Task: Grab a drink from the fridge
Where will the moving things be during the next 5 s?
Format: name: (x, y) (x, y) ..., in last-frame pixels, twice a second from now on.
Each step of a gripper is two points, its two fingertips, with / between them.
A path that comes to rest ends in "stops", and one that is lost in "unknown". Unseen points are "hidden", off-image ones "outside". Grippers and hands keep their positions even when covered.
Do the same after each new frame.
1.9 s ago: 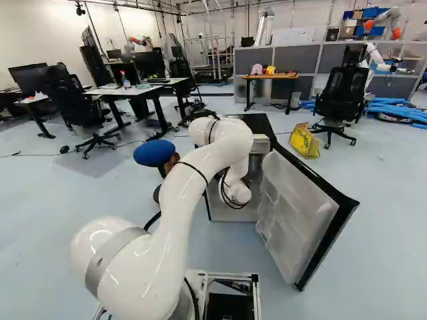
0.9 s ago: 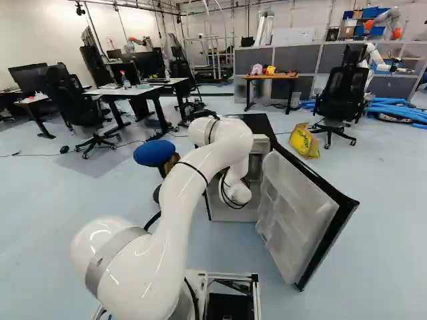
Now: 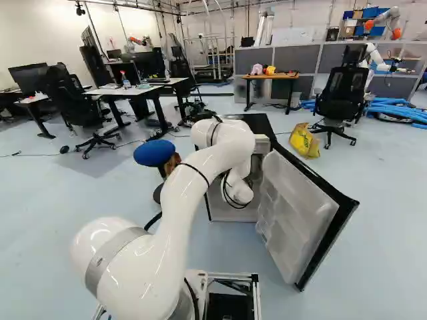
robot's right gripper: (224, 171)/(236, 169) (225, 169)/(236, 166) (225, 167)/(235, 164) stops

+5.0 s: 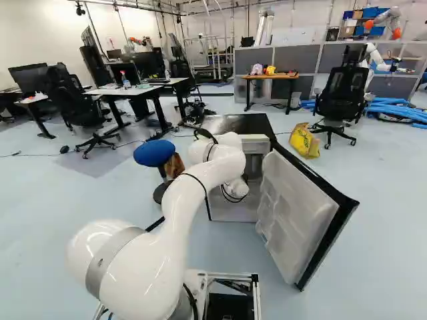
robot's right gripper: (222, 164)/(233, 162) (222, 163)/(232, 161) (221, 163)/(231, 161) (223, 163)/(229, 161) (222, 164)/(228, 163) (221, 166)/(228, 165) (221, 166)/(227, 165) (222, 170)/(229, 170) (223, 173)/(230, 173) (224, 174)/(232, 175) (229, 174)/(237, 175)

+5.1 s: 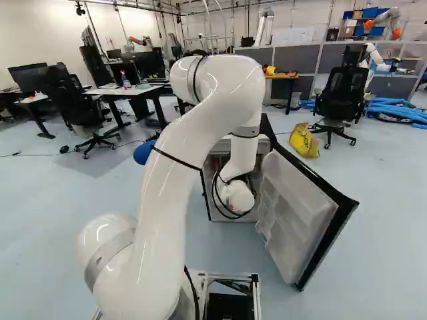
robot's right gripper: (230, 174)/(238, 175) (232, 173)/(240, 174) (234, 171)/(243, 172) (236, 169)/(246, 171) (234, 167)/(244, 168) (233, 161)/(244, 162) (233, 153)/(244, 154) (231, 144)/(242, 143) (228, 136)/(238, 135) (226, 132)/(236, 131) (227, 127)/(236, 126)

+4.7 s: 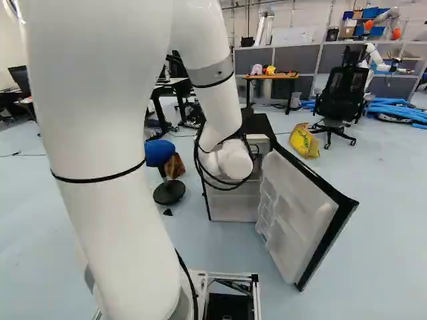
robot's right gripper: (227, 130)/(236, 129) (227, 125)/(237, 124) (229, 122)/(238, 122) (232, 122)/(240, 122) (233, 122)/(242, 123) (228, 122)/(247, 124) (225, 125)/(250, 128) (232, 128)/(258, 131) (240, 134)/(267, 137) (248, 140)/(276, 143) (260, 136)/(290, 140)

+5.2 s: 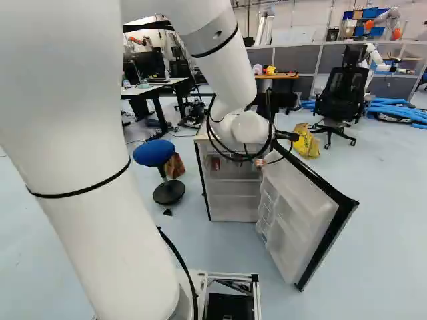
robot's right gripper: (266, 135)/(297, 140) (281, 136)/(313, 144) (294, 138)/(327, 151) (304, 140)/(335, 156) (307, 147)/(336, 165) (307, 153)/(334, 173) (313, 153)/(339, 172) (316, 156)/(342, 176) (318, 163)/(343, 183) (316, 166)/(341, 187) (311, 172)/(336, 194)

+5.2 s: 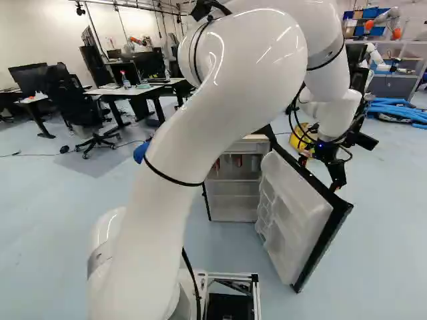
black mini fridge door with white lining: (297, 215) (277, 216) (259, 216) (250, 214) (245, 212) stops
robot's right gripper: (308, 174)/(333, 197) (299, 180)/(325, 203) (288, 184)/(314, 209) (278, 189)/(305, 212) (269, 190)/(299, 210) (263, 193)/(294, 209) (261, 196)/(296, 207) (260, 194)/(295, 197) (261, 187)/(295, 180) (261, 186)/(292, 173) (258, 186)/(285, 168)

